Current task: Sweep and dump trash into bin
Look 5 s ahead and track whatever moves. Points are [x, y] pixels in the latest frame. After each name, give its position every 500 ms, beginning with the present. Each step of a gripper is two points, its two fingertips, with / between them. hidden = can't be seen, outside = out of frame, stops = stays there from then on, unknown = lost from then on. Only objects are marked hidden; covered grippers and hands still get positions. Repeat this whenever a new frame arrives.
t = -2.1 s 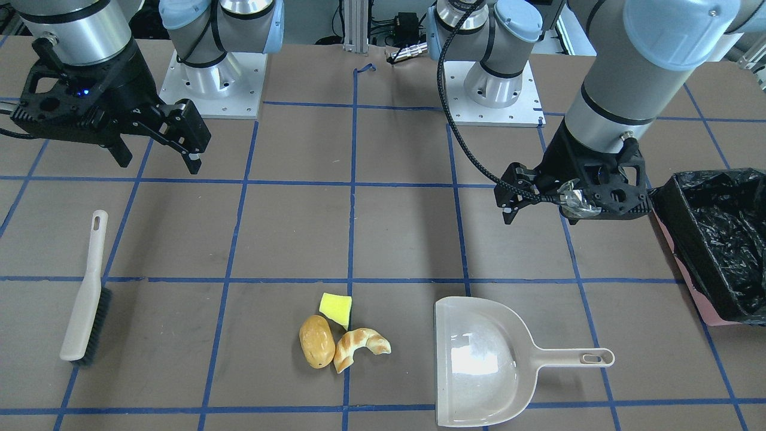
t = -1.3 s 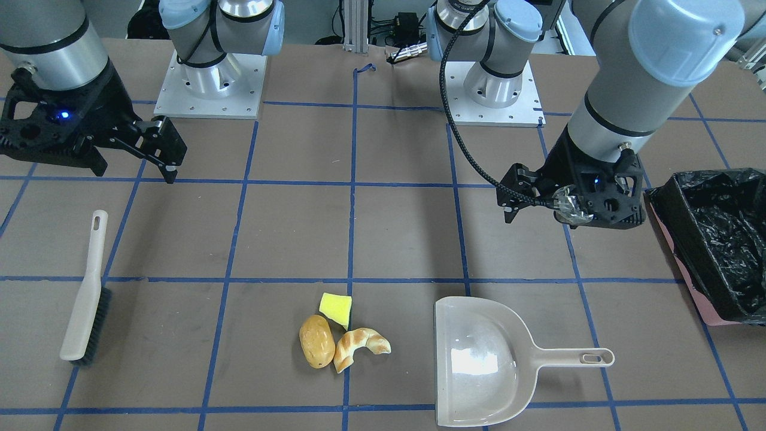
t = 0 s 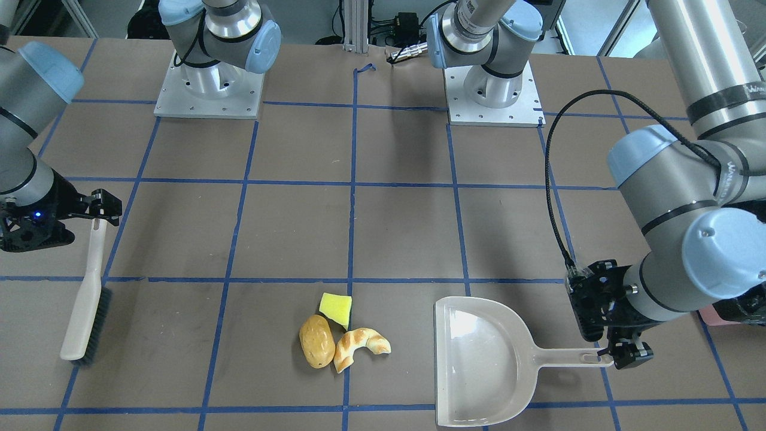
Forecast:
white hand brush: [86, 298] [86, 298] [86, 298] [92, 299] [99, 299] [91, 298] [140, 300] [205, 299] [254, 301] [293, 302] [326, 308]
yellow sponge piece: [336, 309] [336, 309] [336, 309] [336, 309] [336, 309] [336, 309] [336, 309] [336, 309] [336, 309] [336, 309] [354, 314]
golden oval bread roll: [316, 341] [316, 341] [316, 341] [316, 341] [316, 341] [316, 341] [316, 341] [316, 341] [316, 341] [320, 342] [342, 350]
striped croissant: [360, 346] [360, 346] [360, 346] [360, 346] [360, 346] [360, 346] [360, 346] [360, 346] [360, 346] [362, 347] [380, 352]
robot's left gripper: [601, 351]/[582, 299] [603, 371]/[591, 319] [590, 382]/[579, 333] [585, 383]/[574, 335] [577, 380]/[568, 337] [575, 375]/[568, 342] [575, 368]/[571, 350] [576, 367]/[573, 349] [571, 366]/[568, 348] stops
robot's right gripper: [116, 223]/[66, 231] [122, 233]/[76, 240] [125, 233]/[89, 238] [119, 234]/[97, 237] [113, 233]/[99, 235] [111, 230]/[97, 231] [162, 226]/[147, 226] [226, 222]/[211, 220] [282, 226]/[269, 223] [329, 231]/[317, 227] [352, 239]/[340, 235]

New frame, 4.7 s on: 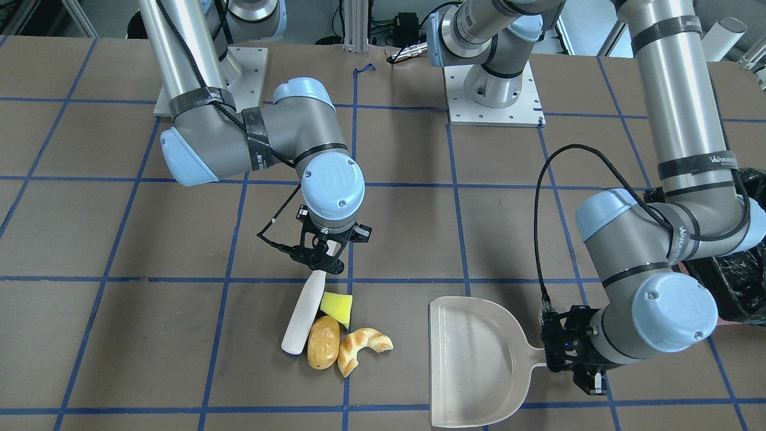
white hand brush: [308, 302] [343, 314] [383, 319] [430, 311] [462, 309] [450, 311] [411, 334] [383, 380] [395, 387] [420, 374] [446, 357]
yellow sponge piece: [336, 309] [369, 319] [407, 327] [451, 331] [478, 332] [481, 333] [472, 334] stops
golden oval bread roll: [323, 342] [358, 356] [398, 371] [435, 387] [432, 396] [431, 400] [431, 401] [431, 401] [433, 401] [448, 399] [470, 395]
striped croissant: [363, 347] [394, 357] [430, 363] [465, 367] [475, 373] [481, 375] [481, 375] [481, 375] [481, 375] [485, 372] [491, 368]
robot's right gripper: [340, 235]/[328, 230] [366, 245]/[354, 241] [409, 255]/[397, 252] [446, 244]/[433, 242] [479, 243]/[466, 242] [462, 229]/[448, 229] [403, 253]/[389, 252] [370, 298]/[356, 299] [378, 318]/[365, 320] [421, 292]/[408, 293] [440, 276]/[427, 276]

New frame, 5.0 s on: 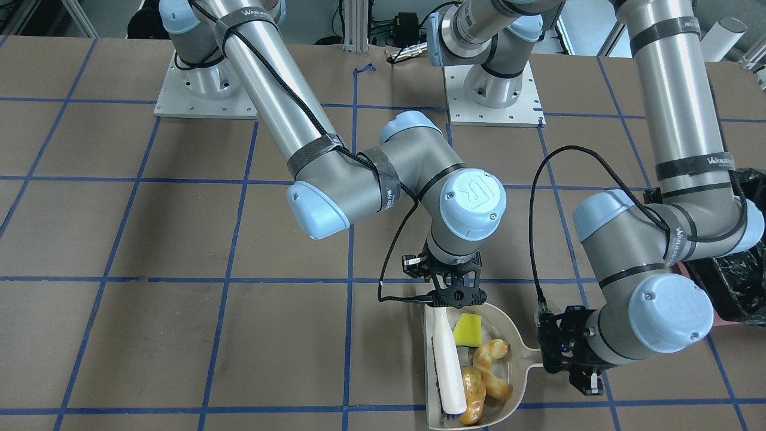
white hand brush: [446, 357] [340, 373] [232, 372] [120, 337] [81, 323] [81, 319] [81, 315] [81, 314] [82, 313] [85, 311] [88, 308]
white dustpan: [485, 362] [486, 363] [508, 351] [570, 313] [633, 277] [695, 241] [758, 206] [765, 204] [765, 206] stops
yellow sponge piece: [468, 329] [469, 330] [489, 318] [549, 282] [616, 250] [687, 221] [757, 192] hidden hidden hidden hidden
golden oval bread roll: [470, 395] [470, 397] [491, 385] [555, 347] [621, 306] [687, 263] [753, 220] hidden hidden hidden hidden
striped croissant: [491, 368] [494, 368] [516, 358] [577, 324] hidden hidden hidden hidden hidden hidden hidden
robot's left gripper: [562, 367]/[559, 349] [563, 366]/[560, 348] [577, 363]/[573, 345] [643, 334]/[638, 315] [758, 271]/[754, 253] outside outside outside outside outside outside
robot's right gripper: [439, 276]/[426, 276] [386, 276]/[372, 276] [239, 280]/[224, 279] [129, 253]/[114, 252] [101, 251]/[87, 251] [108, 245]/[94, 246] [106, 246]/[92, 246] [105, 246]/[91, 246] [108, 245]/[94, 244] stops

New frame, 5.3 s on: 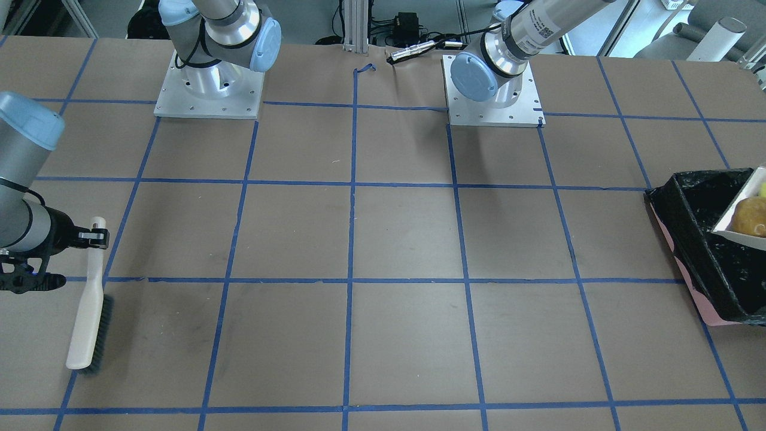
white dustpan: [765, 213] [765, 213] [765, 210] [765, 204] [765, 199] [765, 194] [765, 191] [763, 191] [753, 197] [715, 220] [637, 266]
yellow sponge piece: [765, 189] [757, 189] [754, 188] [756, 187] [750, 196] [730, 225] [731, 224] [731, 224] hidden hidden [731, 224]
golden oval bread roll: [752, 217] [715, 212] [701, 214] [703, 219] [704, 223] [704, 224] [704, 225] [704, 225] hidden hidden [704, 225]
striped croissant: hidden [753, 215] [756, 215] [761, 214] [748, 209] [705, 198] [705, 205] [705, 210] hidden hidden [705, 210]
robot's left gripper: outside outside outside outside outside outside outside outside outside outside [747, 279]/[739, 261]
robot's right gripper: [104, 244]/[83, 244] [65, 232]/[34, 231] [36, 172]/outside [103, 146]/[32, 136] [177, 147]/[110, 140] stops

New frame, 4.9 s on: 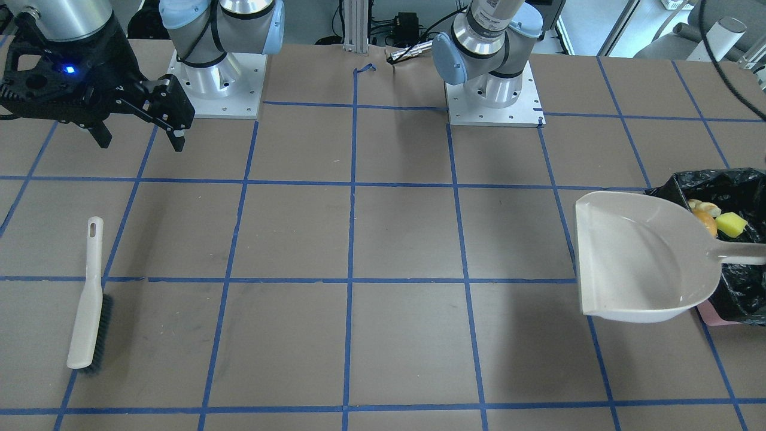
white dustpan: [652, 256] [592, 293] [532, 330] [499, 348] [494, 348] stops
robot's left gripper: outside/[764, 252] [677, 314]/[668, 295] [604, 344]/[598, 326] [579, 353]/[576, 335] [574, 357]/[571, 340] [569, 355]/[567, 337] [570, 362]/[566, 336] [576, 355]/[562, 316] [572, 294]/[540, 252] [576, 217]/[523, 179] [568, 179]/[511, 156]

